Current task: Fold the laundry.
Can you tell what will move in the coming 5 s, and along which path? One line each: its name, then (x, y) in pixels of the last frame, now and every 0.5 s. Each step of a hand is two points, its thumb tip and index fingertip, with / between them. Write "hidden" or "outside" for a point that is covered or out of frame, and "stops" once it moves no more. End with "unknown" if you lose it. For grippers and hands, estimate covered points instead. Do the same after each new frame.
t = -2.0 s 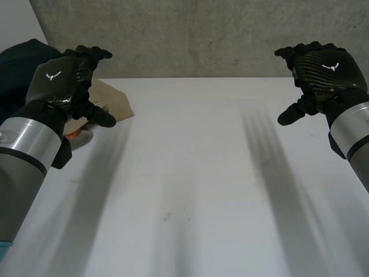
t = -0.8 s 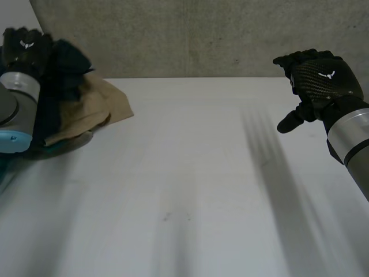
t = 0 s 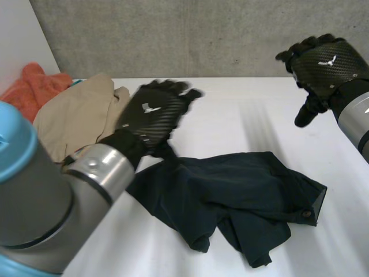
dark navy shorts: (231, 200) (231, 200) (234, 138) (217, 142) (207, 147) (205, 155) (203, 161) (208, 163) (225, 139) (236, 110) (228, 124)
left robot hand: (175, 164)/(201, 94) (145, 182)/(159, 152) (151, 87)/(160, 65) (136, 68)/(144, 44) (148, 83)/(156, 58) (202, 148)/(210, 125) (245, 201)/(254, 180) (210, 186)/(220, 165) (143, 105)/(153, 87) (126, 32)/(133, 20) (138, 71)/(147, 52)
right robot hand: (298, 123)/(277, 57) (272, 178)/(253, 152) (279, 97)/(268, 77) (263, 98)/(250, 77) (260, 114)/(245, 92) (275, 149)/(259, 127) (288, 177)/(271, 154) (301, 173)/(281, 151) (308, 109)/(290, 91) (292, 30)/(282, 15) (284, 64)/(272, 47)

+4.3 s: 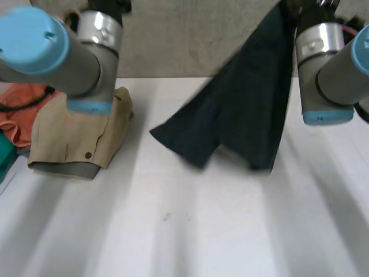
dark navy shorts: (239, 104) (231, 118) (223, 133) (214, 147) (199, 166) (196, 173) (202, 144) (206, 84) (210, 72) (217, 145) (223, 196)
left robot hand: (121, 16)/(128, 7) (133, 55)/(142, 39) (146, 94)/(155, 72) (159, 133)/(169, 104) (139, 152)/(148, 127) (133, 166)/(140, 145) (107, 133)/(118, 110) outside outside outside (151, 242)/(158, 222)
right robot hand: (296, 16)/(286, 3) (288, 50)/(276, 34) (279, 85)/(266, 65) (271, 120)/(255, 96) (260, 160)/(245, 138) (257, 172)/(242, 152) (292, 126)/(275, 103) outside outside outside (316, 212)/(299, 190)

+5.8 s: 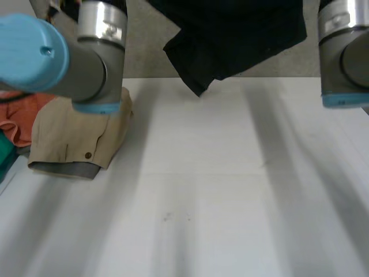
dark navy shorts: (231, 20) (210, 122) (221, 173) (225, 171) (226, 152) (227, 148) (232, 150) (229, 150) (220, 158) (218, 162) (212, 166)
left robot hand: outside (156, 152)/(166, 133) (149, 199)/(160, 182) (159, 160)/(168, 137) (168, 106)/(175, 75) (170, 142)/(182, 98) (168, 152)/(182, 107) (158, 158)/(174, 105) (172, 126)/(188, 68) (198, 168)/(210, 125) (182, 168)/(189, 150)
right robot hand: outside (276, 143)/(264, 123) (301, 196)/(288, 176) (306, 171)/(293, 142) (298, 122)/(286, 79) (303, 168)/(295, 128) (316, 169)/(306, 145) (241, 157)/(227, 134) (236, 136)/(224, 84) (249, 166)/(238, 121) (252, 177)/(236, 135)

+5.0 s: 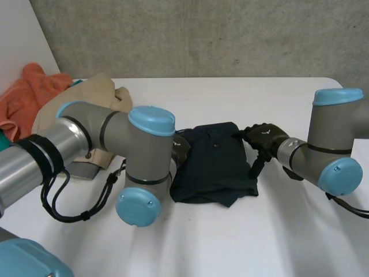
dark navy shorts: (212, 166) (213, 164) (228, 148) (243, 132) (304, 115) (343, 114) (344, 117) stops
khaki shorts: (82, 127) (82, 127) (82, 127) (82, 127) (82, 127) (82, 127) (83, 127) (85, 128) (161, 111) (227, 179) (227, 179)
left robot hand: (182, 168)/(189, 150) (187, 144)/(209, 95) (186, 154)/(208, 101) (185, 164)/(207, 106) (187, 163)/(209, 102) (185, 157)/(206, 96) (149, 144)/(164, 98) (91, 125)/(100, 103) (178, 103)/(188, 77) (166, 173)/(183, 114) (176, 189)/(186, 160)
right robot hand: (252, 177)/(236, 135) (255, 175)/(253, 126) (264, 155)/(260, 118) (273, 134)/(268, 109) outside outside outside (263, 207)/(228, 156) (307, 145)/(291, 83) (299, 154)/(277, 96) (289, 179)/(260, 125)

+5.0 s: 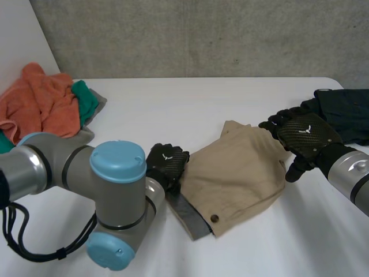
khaki shorts: (227, 179) (172, 124) (172, 130) (196, 142) (219, 154) (233, 157) (231, 147) (234, 141) (217, 144) (201, 148) (187, 150)
left robot hand: (176, 189)/(186, 160) (119, 78)/(122, 53) (123, 87)/(127, 61) (125, 120)/(133, 86) (127, 152)/(139, 112) (134, 173)/(149, 128) (150, 177)/(165, 129) (160, 137)/(166, 102) (147, 135)/(154, 93) (135, 133)/(141, 83) (124, 144)/(131, 92)
right robot hand: (289, 179)/(260, 125) (289, 177)/(261, 122) (295, 170)/(269, 115) (263, 179)/(240, 120) (231, 187)/(210, 125) (212, 170)/(192, 113) (210, 114)/(190, 78) (266, 95)/(248, 61) (263, 112)/(242, 73) (259, 129)/(235, 85) (254, 152)/(229, 108)

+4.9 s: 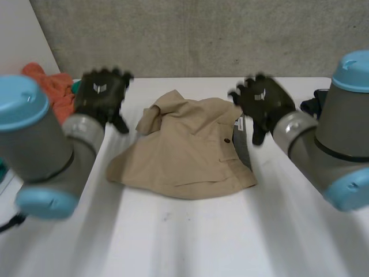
khaki shorts: (187, 150) (187, 150) (189, 140) (202, 161) (205, 61) (193, 99) (201, 173) (208, 176) (208, 171) (209, 165) (216, 168)
left robot hand: (125, 131)/(131, 76) (118, 194)/(128, 153) (118, 167)/(123, 149) (124, 146)/(135, 124) outside (138, 113)/(148, 89) (131, 237)/(144, 219) (157, 155)/(167, 134) (155, 154)/(166, 119) (152, 154)/(166, 105) (150, 150)/(165, 94)
right robot hand: (257, 143)/(230, 94) (242, 189)/(225, 162) (257, 166)/(243, 145) (280, 136)/(263, 115) (303, 9)/(294, 1) (264, 107)/(254, 87) (284, 200)/(269, 182) (277, 164)/(263, 145) (280, 172)/(269, 153) (284, 180)/(274, 161) (313, 169)/(303, 148)

